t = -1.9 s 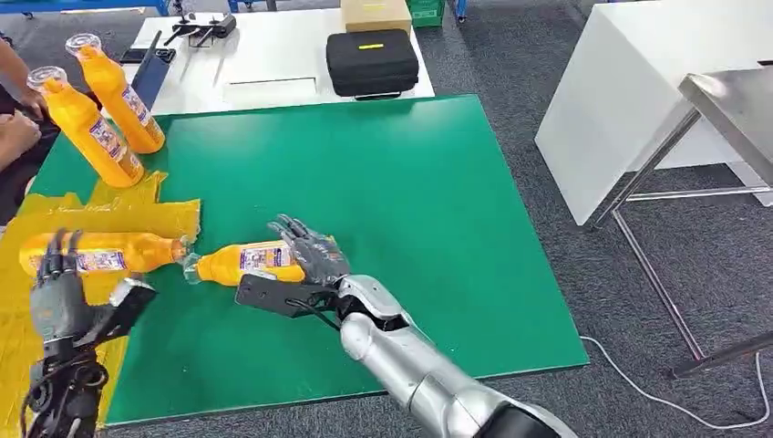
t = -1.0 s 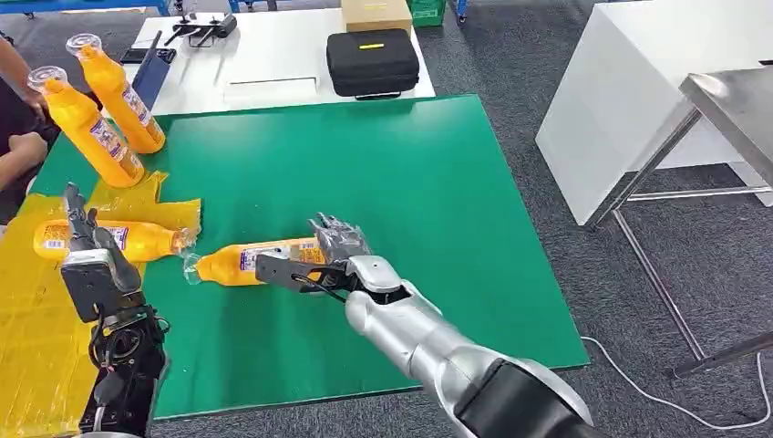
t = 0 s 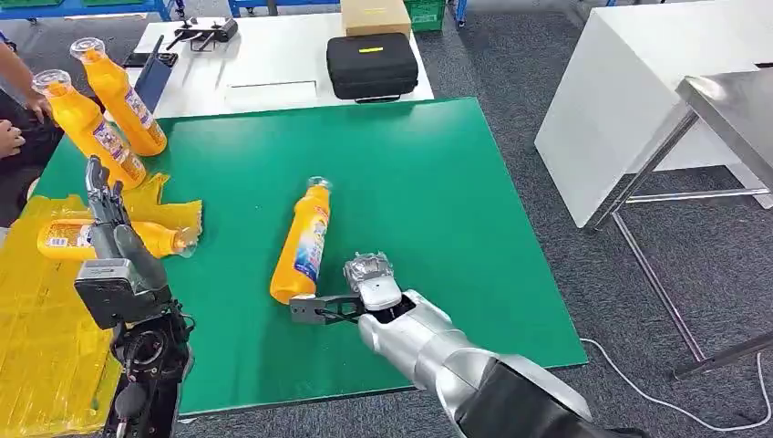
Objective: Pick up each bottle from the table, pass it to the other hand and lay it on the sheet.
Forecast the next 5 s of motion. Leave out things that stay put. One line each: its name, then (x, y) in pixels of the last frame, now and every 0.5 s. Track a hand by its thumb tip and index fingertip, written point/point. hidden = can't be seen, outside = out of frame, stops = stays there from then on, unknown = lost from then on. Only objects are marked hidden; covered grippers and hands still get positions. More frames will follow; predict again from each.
orange juice bottle: (112, 240) (112, 240) (112, 240) (112, 240) (112, 240) (114, 239) (115, 238) (111, 232) (103, 222) (95, 213) (24, 123)
left robot hand: (123, 229)/(94, 159) (100, 226)/(64, 161) (66, 246)/(33, 186) (39, 264)/(10, 205) (53, 254)/(22, 178) (85, 250)/(62, 178) (121, 249)/(110, 184) (156, 254)/(145, 196) (190, 265)/(171, 212) (223, 276)/(197, 227) (248, 284)/(225, 232)
right robot hand: (342, 281)/(347, 264) (329, 285)/(333, 267) (333, 273)/(310, 220) (342, 254)/(299, 172) (351, 226)/(344, 171) (347, 228)/(347, 182) (340, 238)/(340, 195) (329, 225)/(325, 175) (315, 196)/(304, 132) (302, 167)/(284, 90) (312, 172)/(297, 98)
human hand on the left: (10, 122)/(21, 132) outside outside (12, 125)/(18, 136) (15, 133)/(20, 144) (44, 166)/(45, 183) (80, 207)/(75, 231) (88, 216)/(84, 242) (78, 204)/(78, 228) (68, 192)/(73, 214) (27, 134)/(56, 142)

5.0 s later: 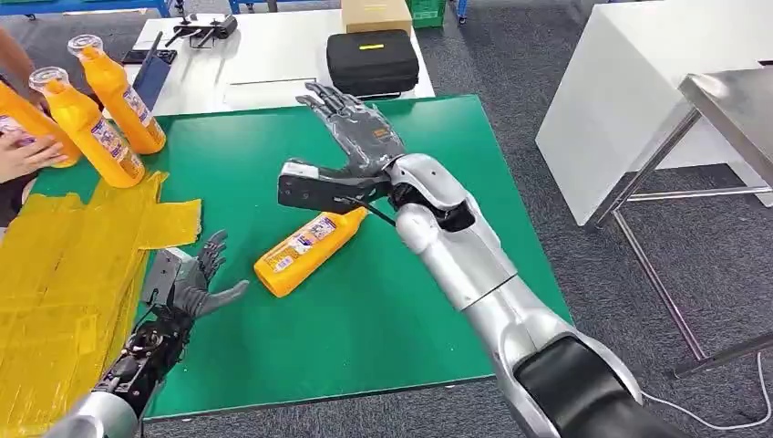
orange juice bottle: (308, 248) (308, 248) (308, 248) (321, 249) (345, 254) (350, 259) (348, 260) (361, 277) (373, 283) (370, 276) (342, 247)
orange juice bottle: (24, 123) (54, 98) (53, 97) (106, 186) (295, 192) (281, 191) (317, 192) (301, 194) (227, 178) (72, 106) (64, 101)
left robot hand: (248, 284)/(225, 232) (261, 292)/(240, 238) (234, 284)/(243, 225) (263, 311)/(265, 247) (283, 317)/(281, 253) (278, 306)/(277, 241) (225, 268)/(199, 211) (201, 264)/(163, 209) (205, 257)/(166, 202) (206, 259)/(166, 204) (190, 277)/(151, 222)
right robot hand: (312, 172)/(297, 98) (312, 185)/(300, 115) (319, 191)/(310, 120) (324, 188)/(316, 117) (321, 189)/(312, 119) (321, 188)/(314, 119) (337, 228)/(338, 172) (348, 265)/(348, 218) (370, 293)/(364, 251) (378, 288)/(374, 248) (360, 262)/(356, 225)
human hand on the left: (27, 134)/(56, 142) (58, 123)/(80, 140) (60, 131)/(82, 145) (58, 174)/(87, 209) (245, 174)/(268, 206) (226, 174)/(252, 209) (271, 176)/(294, 208) (257, 181)/(285, 212) (184, 172)/(213, 197) (53, 136)/(100, 159) (63, 135)/(92, 152)

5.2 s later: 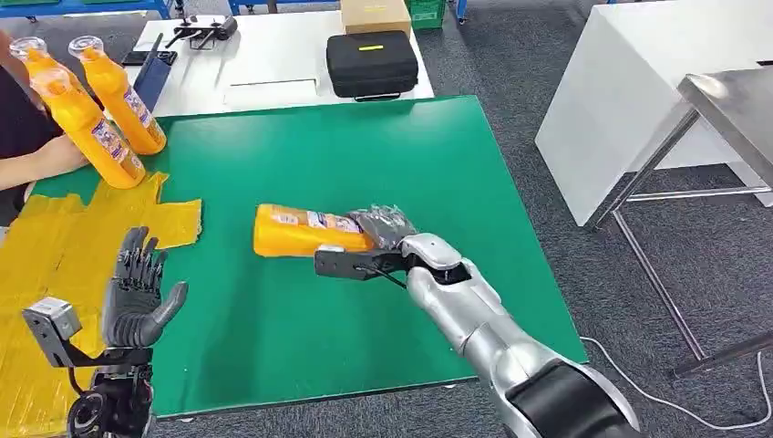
orange juice bottle: (331, 235) (261, 166) (213, 211) (161, 274) (121, 301) (111, 310) (48, 310) (94, 302) (147, 294) (162, 298) (149, 289)
left robot hand: (184, 284)/(145, 229) (202, 286)/(179, 224) (201, 272)/(163, 221) (150, 293)/(104, 222) (111, 317)/(64, 241) (100, 324)/(57, 260) (101, 301)/(42, 288) (143, 317)/(116, 250) (193, 300)/(181, 249) (220, 298)/(216, 255) (211, 293)/(207, 249)
right robot hand: (353, 252)/(349, 215) (302, 206)/(294, 155) (256, 250)/(250, 208) (216, 305)/(201, 250) (187, 332)/(163, 267) (181, 340)/(153, 275) (163, 278)/(143, 211) (239, 203)/(236, 140) (284, 221)/(275, 160) (313, 252)/(301, 190) (329, 287)/(316, 225)
human hand on the left: (68, 134)/(89, 149) (29, 109)/(40, 120) (2, 97)/(10, 111) (7, 105)/(20, 118) (12, 114)/(27, 125) (22, 166)/(10, 177) (22, 166)/(7, 184) (24, 166)/(10, 184) (41, 148)/(53, 154) (51, 150)/(48, 165) (52, 151)/(49, 165)

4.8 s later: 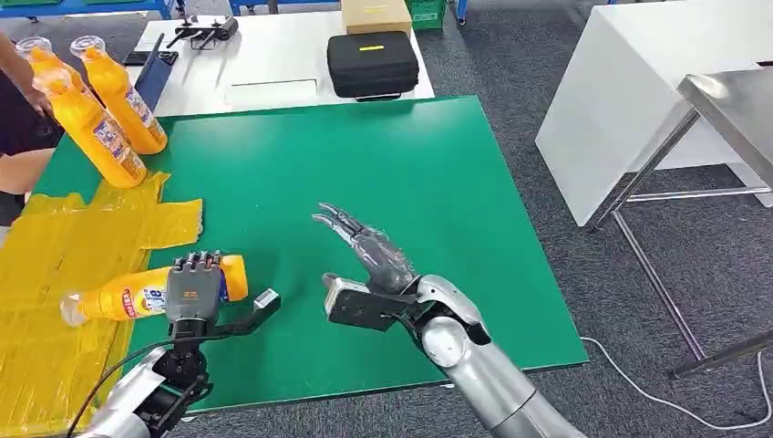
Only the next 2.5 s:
orange juice bottle: (158, 292) (135, 284) (140, 273) (151, 273) stops
left robot hand: (221, 295)/(217, 253) (197, 290)/(192, 244) (193, 281)/(175, 220) (165, 243)/(140, 183) (175, 231)/(160, 169) (217, 248)/(222, 182)
right robot hand: (326, 278)/(313, 217) (333, 299)/(321, 238) (339, 315)/(329, 252) (352, 312)/(347, 246) (363, 295)/(360, 223) (368, 272)/(364, 194)
human hand on the left: (52, 150)/(48, 165) (53, 151)/(51, 165) (56, 143)/(60, 152) (60, 128)/(72, 140) (63, 120)/(80, 134) (63, 121)/(80, 136)

